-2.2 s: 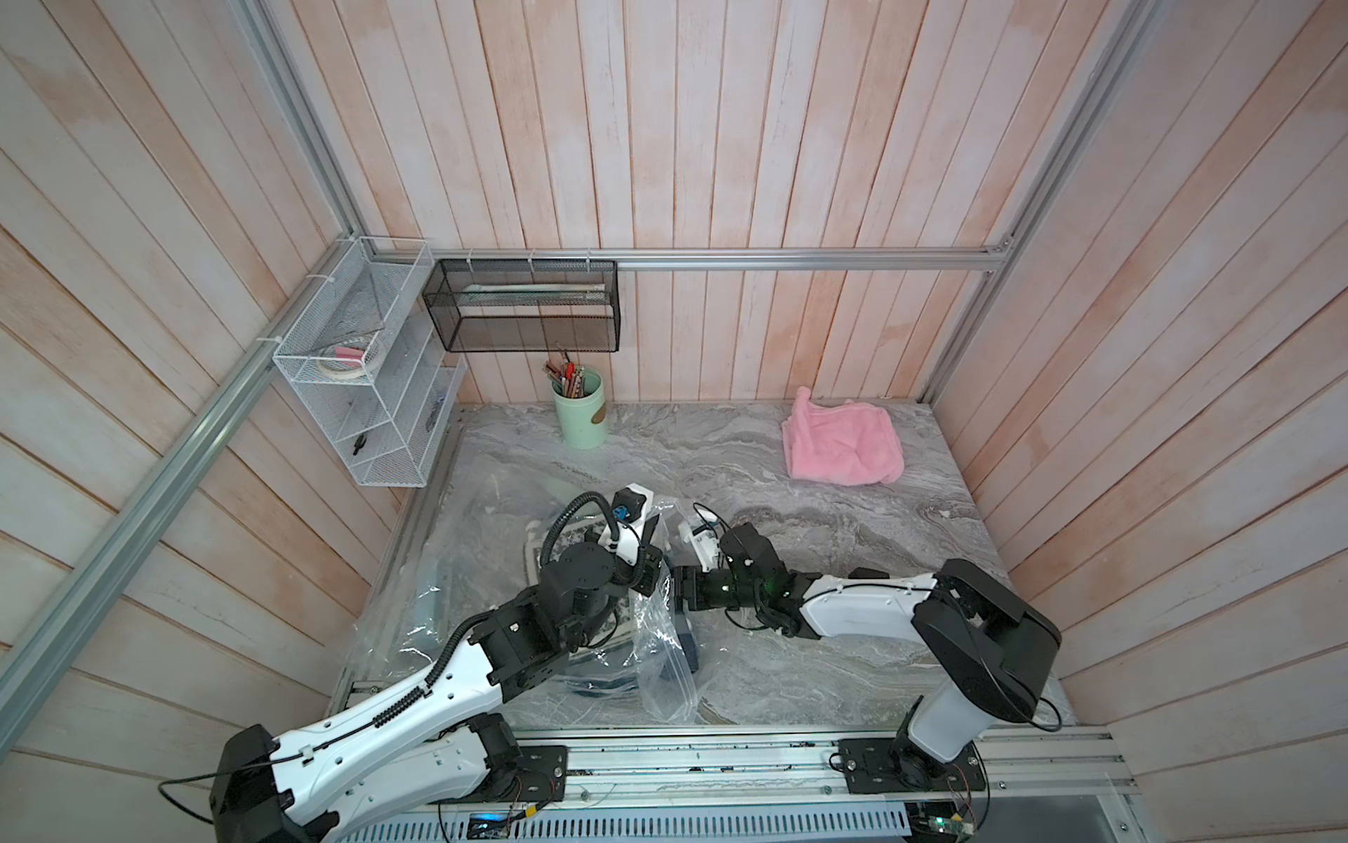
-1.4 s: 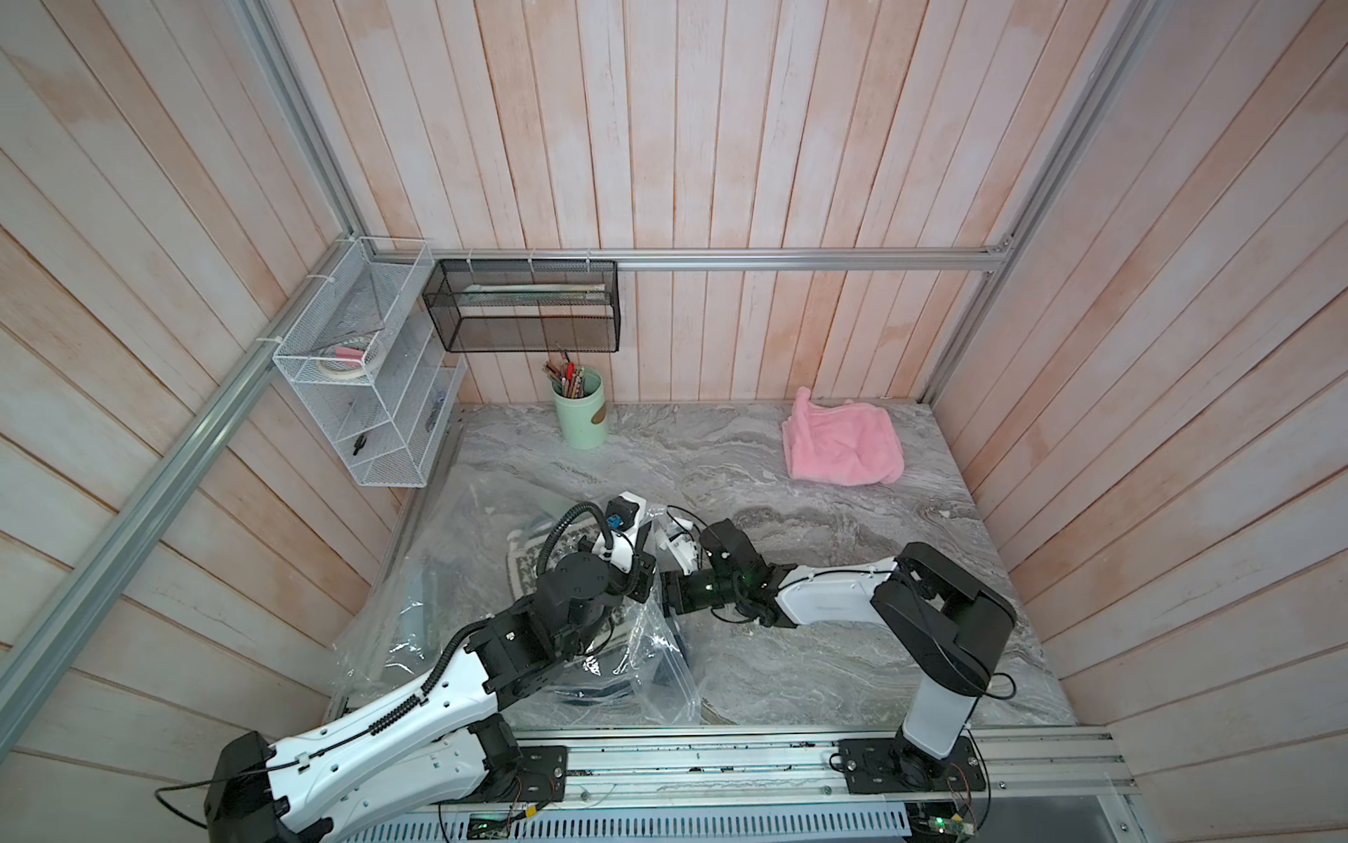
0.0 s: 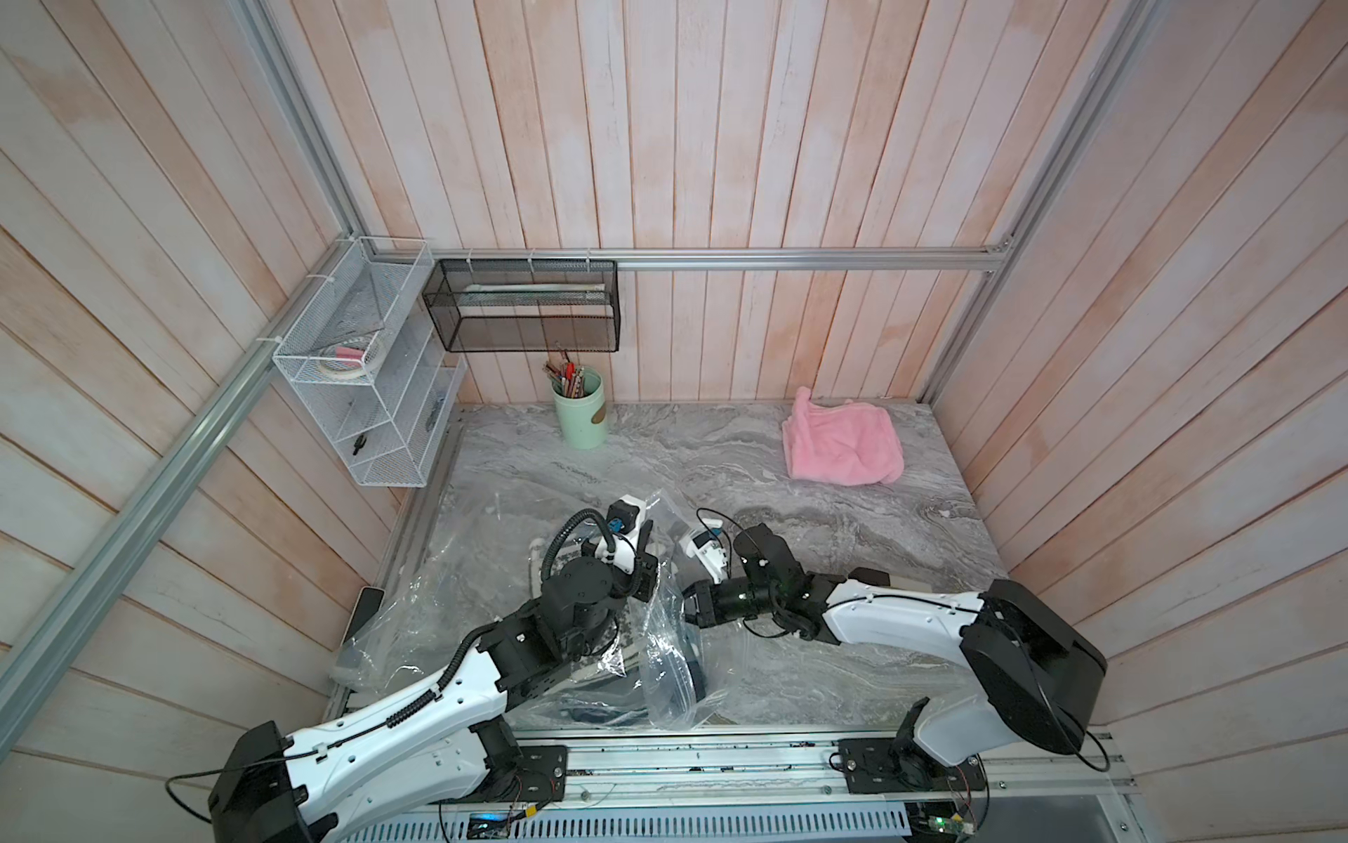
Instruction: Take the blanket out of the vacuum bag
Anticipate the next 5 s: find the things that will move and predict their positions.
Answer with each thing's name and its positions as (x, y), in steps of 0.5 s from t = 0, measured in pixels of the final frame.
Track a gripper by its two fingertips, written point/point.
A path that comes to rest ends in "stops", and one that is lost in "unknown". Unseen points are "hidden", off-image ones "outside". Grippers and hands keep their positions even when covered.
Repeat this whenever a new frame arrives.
clear plastic vacuum bag: (539, 607) (567, 601) (579, 602) (583, 604) (582, 605) (573, 607) stops
black and white houndstooth blanket: (592, 605) (638, 599) (652, 600) (659, 604) (659, 605) (653, 608) (640, 611) (670, 605) (687, 609) stops
navy and grey plaid blanket: (632, 636) (672, 626) (679, 627) (678, 630) (676, 630) (668, 632) (651, 634) stops
robot's right gripper: (664, 611)/(664, 611) (680, 558)/(680, 558) (702, 572)/(702, 572) (714, 592)/(721, 593) (698, 589)/(713, 590) (685, 619)/(699, 618) (672, 620)/(673, 620) (708, 607)/(709, 606) (731, 634)/(737, 634) (720, 630)/(731, 630) (699, 640)/(699, 640)

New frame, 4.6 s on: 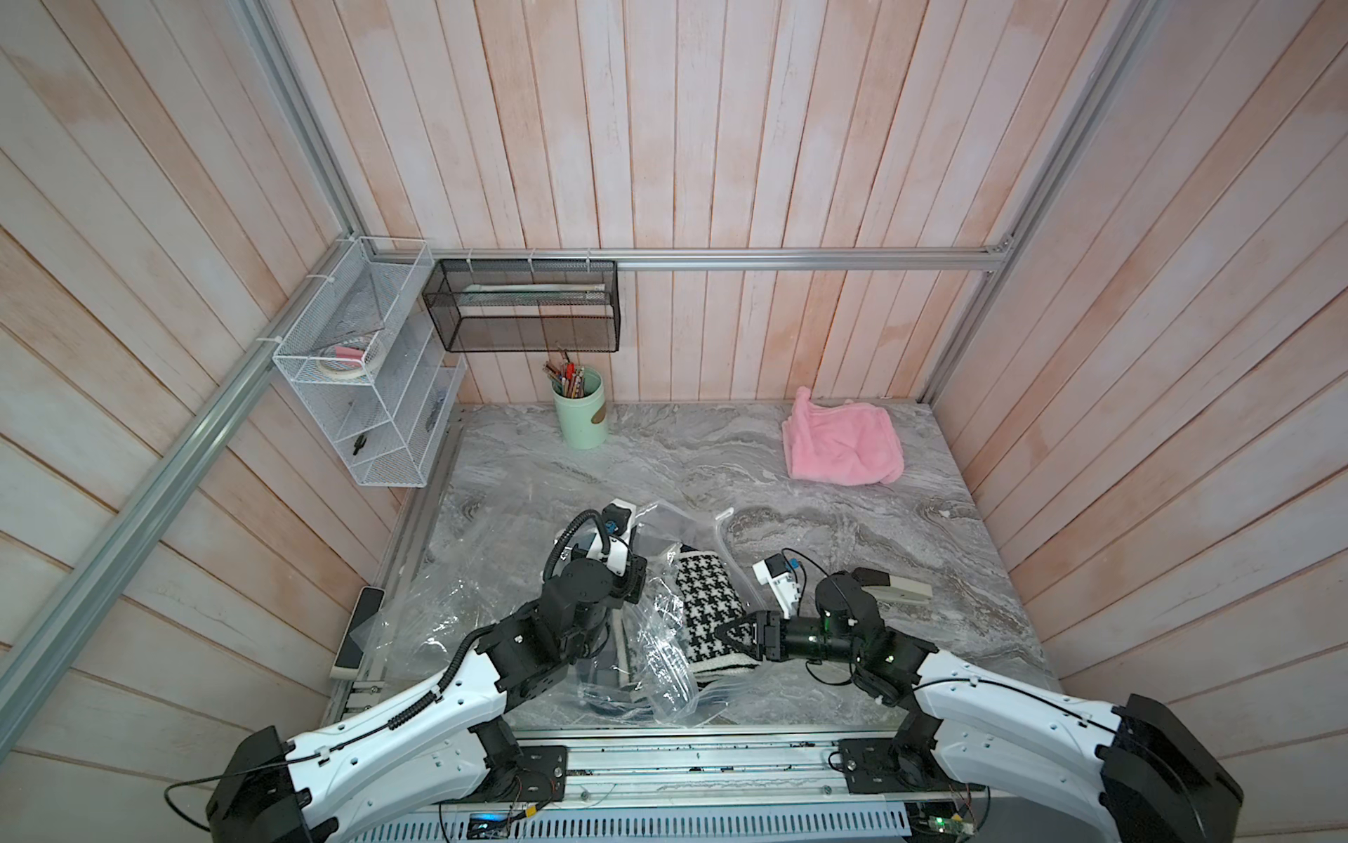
black and white houndstooth blanket: (685, 609) (676, 613) (680, 605) (707, 593) (749, 538) (821, 467) (856, 446) (878, 451) (916, 462) (928, 459) (907, 479)
robot's right gripper: (716, 632)/(727, 632) (697, 638)/(698, 638) (694, 612)/(695, 612) (714, 586)/(715, 586) (769, 525)/(770, 524) (839, 458)/(840, 458) (869, 435)/(870, 435) (887, 437)/(888, 438) (930, 450)/(932, 452) (940, 445)/(942, 447) (920, 461)/(922, 463)

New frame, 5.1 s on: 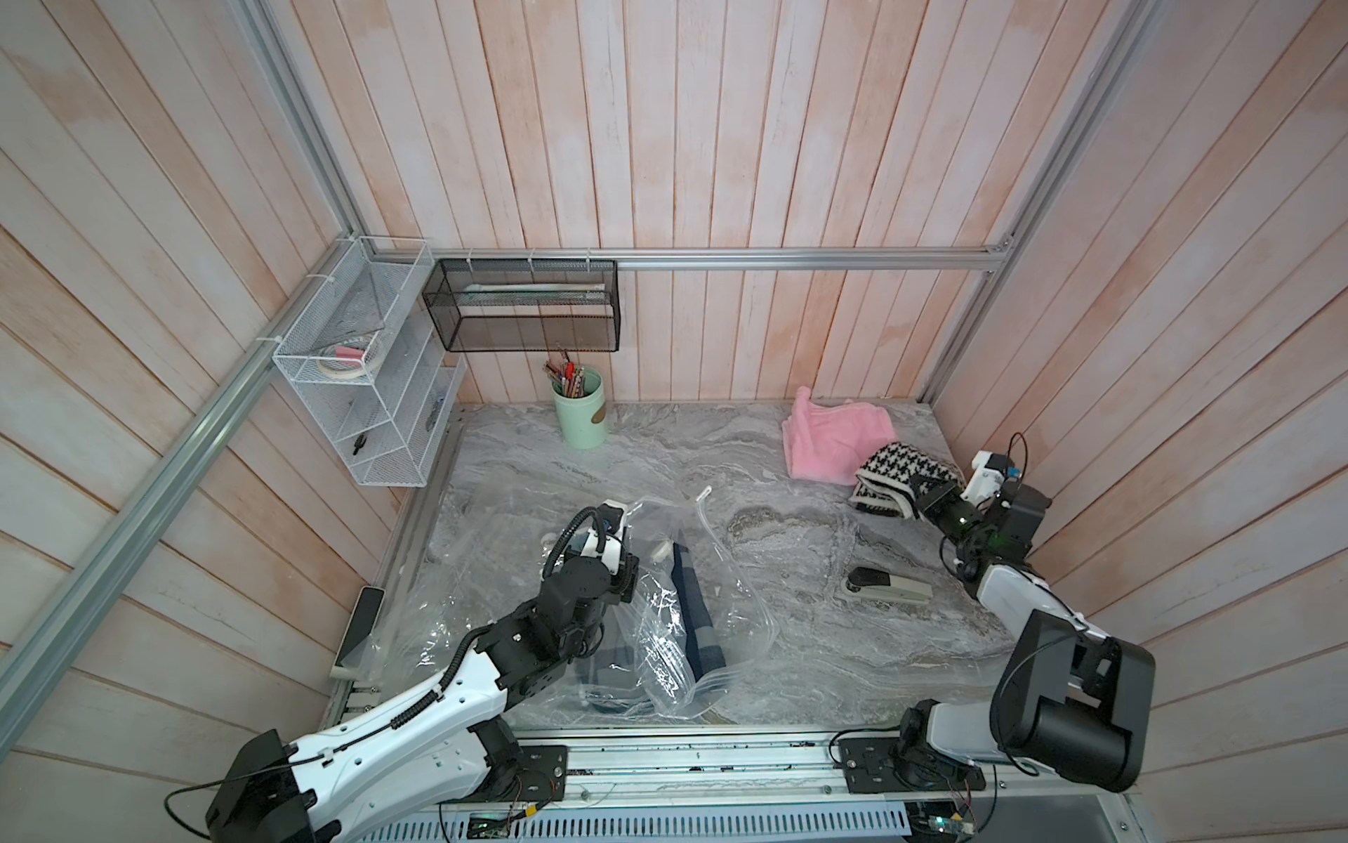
black and white houndstooth blanket: (904, 483) (897, 510) (901, 518) (901, 518) (902, 518) (908, 519) (911, 521) (913, 520) (910, 519) (924, 506) (935, 488)
robot's right gripper: (913, 477)/(914, 479) (905, 519)/(906, 521) (894, 531)/(927, 565) (889, 504)/(945, 521) (858, 524)/(910, 511) (856, 552)/(903, 534) (858, 537)/(890, 528) (865, 535)/(868, 535) (873, 509)/(875, 510) (922, 492)/(923, 493) (938, 473)/(939, 474)

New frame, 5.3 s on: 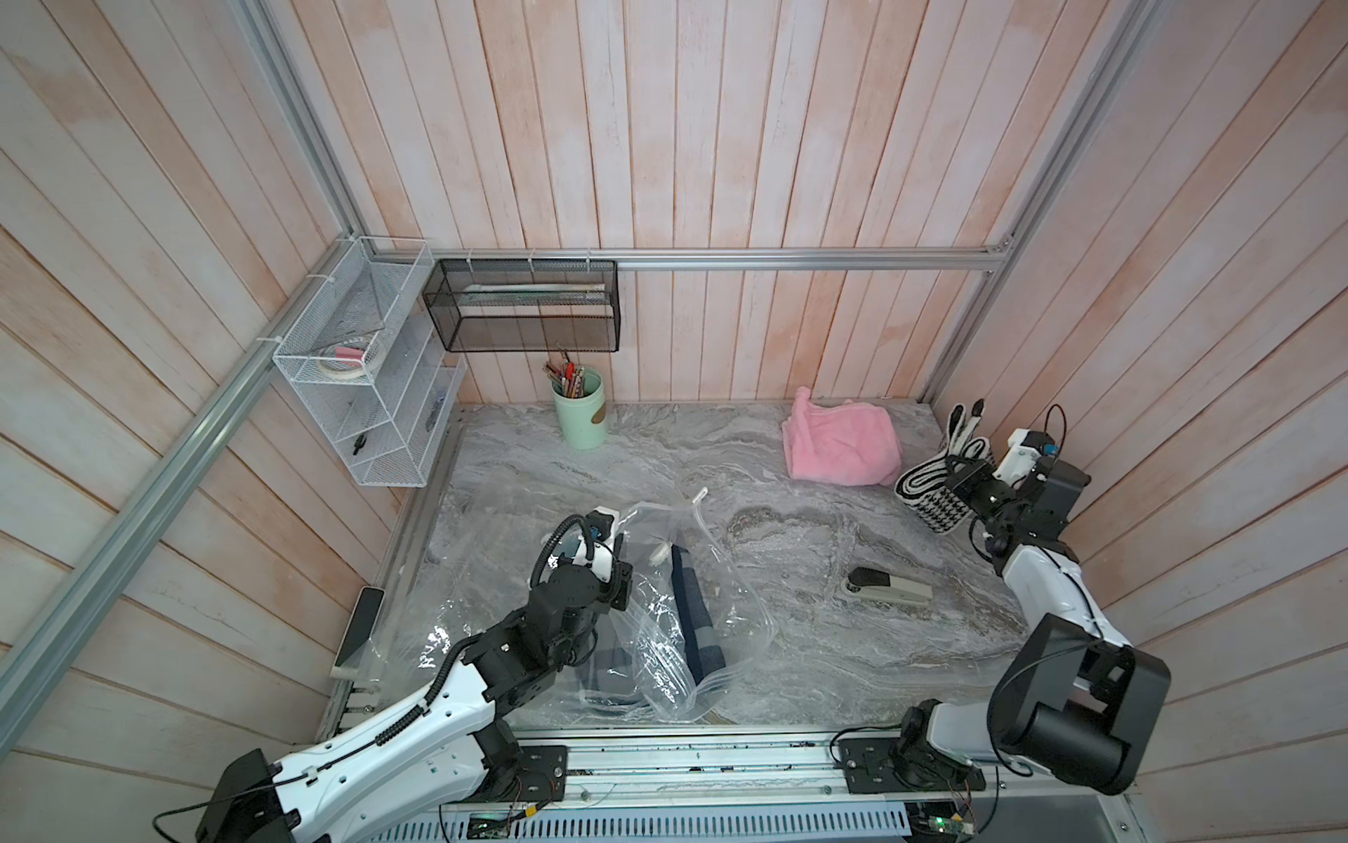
black and white houndstooth blanket: (944, 476) (933, 464) (893, 432) (872, 429) (848, 425) (812, 422) (804, 421) (807, 427) (809, 437) (821, 450) (829, 458)
pink blanket: (842, 440) (842, 440) (836, 438) (827, 436) (816, 434) (798, 431) (792, 430) (792, 434) (795, 443) (808, 457) (815, 464)
robot's left gripper: (620, 537)/(620, 537) (626, 529)/(627, 529) (623, 524)/(623, 524) (619, 520)/(619, 520) (615, 522)/(616, 522) (613, 525)/(613, 525) (616, 527)/(617, 527) (619, 525)/(620, 525) (623, 518)/(624, 518) (625, 503)/(626, 504) (627, 506)/(628, 506)
robot's right gripper: (948, 458)/(949, 460) (926, 440)/(928, 441) (877, 407)/(878, 408) (850, 404)/(851, 405) (825, 399)/(827, 399) (754, 423)/(778, 424) (800, 399)/(835, 403) (766, 403)/(803, 405) (794, 448)/(835, 449) (799, 442)/(844, 442) (775, 481)/(816, 483)

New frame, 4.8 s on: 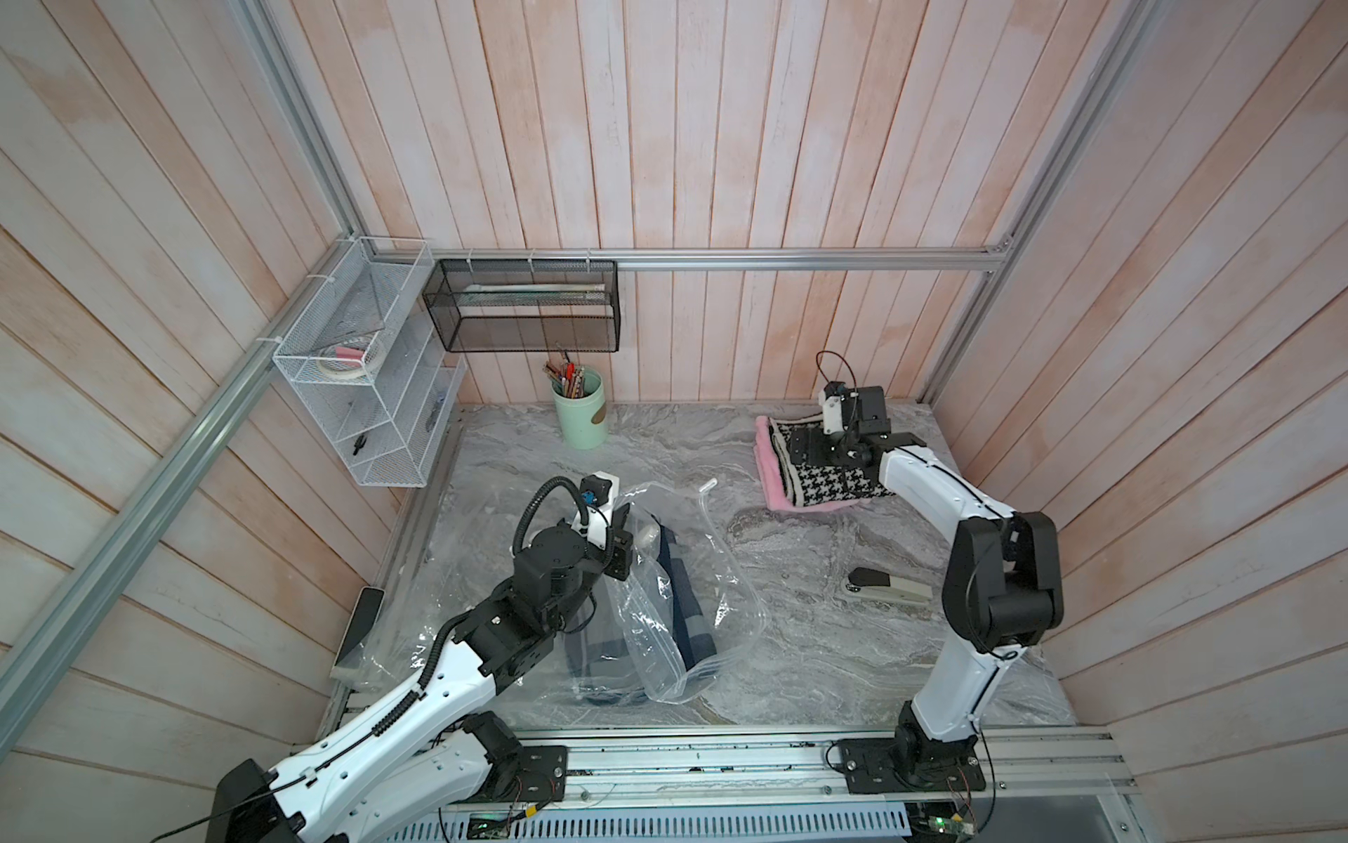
clear plastic vacuum bag: (567, 596) (565, 594) (565, 594) (562, 595) (553, 597) (539, 599) (531, 599) (527, 601) (536, 601) (548, 601) (550, 603)
navy and grey plaid blanket: (642, 617) (640, 617) (640, 617) (639, 617) (633, 618) (626, 620) (622, 620) (619, 622) (630, 617) (651, 610) (673, 616)
robot's right gripper: (786, 446)/(830, 447) (785, 454)/(828, 453) (754, 509)/(777, 503) (687, 598)/(712, 591) (677, 618)/(708, 613) (657, 615)/(680, 610) (655, 625)/(682, 618) (657, 625)/(658, 624) (638, 590)/(639, 590) (660, 578)/(661, 578) (733, 600)/(734, 600)

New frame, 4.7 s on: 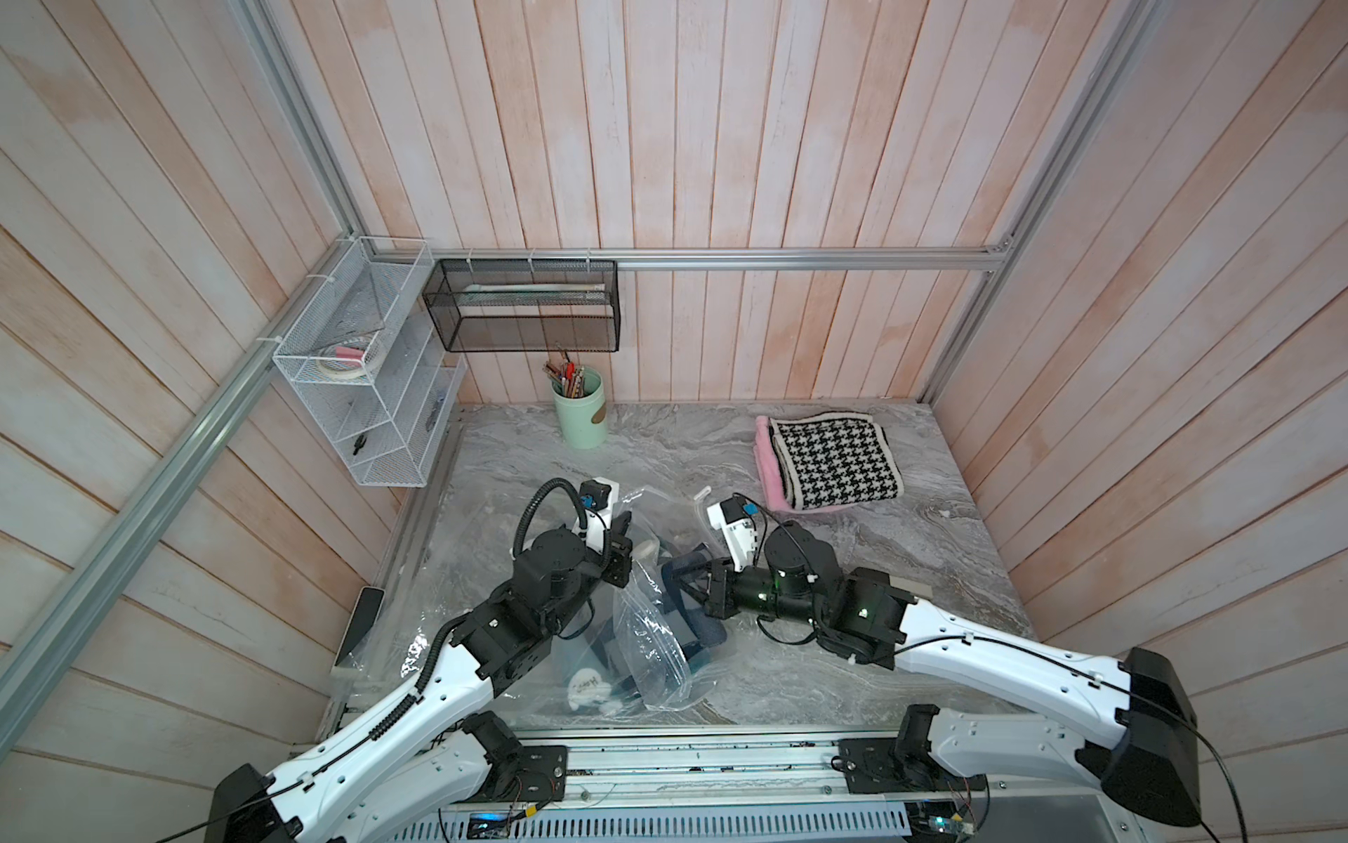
navy and grey plaid blanket: (659, 607) (680, 621) (701, 634) (701, 636) (698, 638) (697, 639) (701, 632) (706, 618) (743, 598) (799, 589) (810, 568)
robot's right gripper: (673, 576)/(674, 575) (756, 632)/(757, 632) (750, 637)/(785, 642) (739, 673)/(766, 675) (731, 676)/(757, 679) (736, 671)/(757, 675) (745, 655)/(746, 655) (759, 610)/(760, 610) (799, 568)/(801, 568) (850, 550)/(852, 550) (850, 526)/(853, 527)

